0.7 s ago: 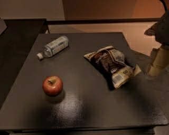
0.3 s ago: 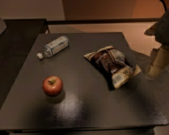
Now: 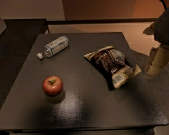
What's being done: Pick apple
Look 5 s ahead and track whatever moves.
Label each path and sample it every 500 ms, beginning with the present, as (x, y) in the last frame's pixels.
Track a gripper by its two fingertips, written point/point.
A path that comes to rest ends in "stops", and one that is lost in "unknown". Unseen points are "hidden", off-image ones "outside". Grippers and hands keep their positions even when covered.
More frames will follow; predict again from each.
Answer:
red apple: (53, 86) (53, 86) (53, 86) (53, 86) (53, 86) (53, 86) (53, 86) (53, 86) (53, 85) (53, 82) (53, 72)
robot gripper: (148, 78)/(143, 33) (133, 80)/(128, 34) (116, 84)/(111, 38) (98, 88)/(92, 43) (82, 94)/(79, 49) (70, 99)/(69, 54) (60, 104)/(60, 59) (54, 104)/(55, 64) (52, 100)/(53, 71) (52, 94)/(53, 75) (52, 85)/(53, 66)

